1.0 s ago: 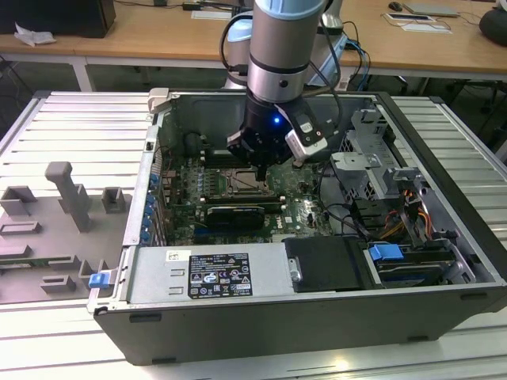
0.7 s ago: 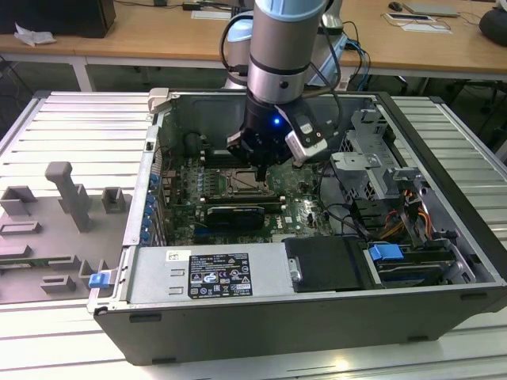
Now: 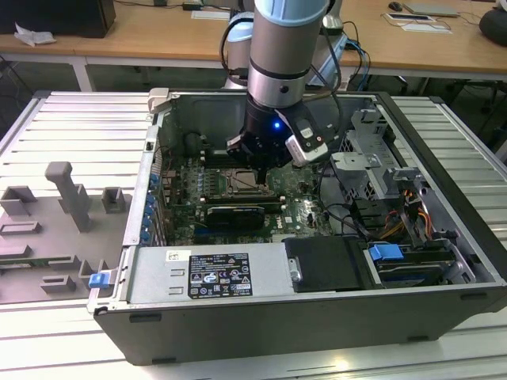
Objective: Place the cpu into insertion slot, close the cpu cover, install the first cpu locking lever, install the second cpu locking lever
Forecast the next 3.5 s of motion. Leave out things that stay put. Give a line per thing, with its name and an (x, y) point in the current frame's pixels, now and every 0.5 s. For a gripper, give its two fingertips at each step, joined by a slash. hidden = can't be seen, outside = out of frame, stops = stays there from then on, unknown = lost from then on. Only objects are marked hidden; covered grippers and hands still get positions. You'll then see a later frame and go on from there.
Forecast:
metal CPU locking lever: (244, 183) (244, 185) (243, 187) (242, 189) (241, 191) stops
gripper: (261, 184)/(260, 184) (246, 187)/(246, 187) (238, 190)/(237, 190) (231, 194)/(231, 194) (228, 195)/(227, 195) stops

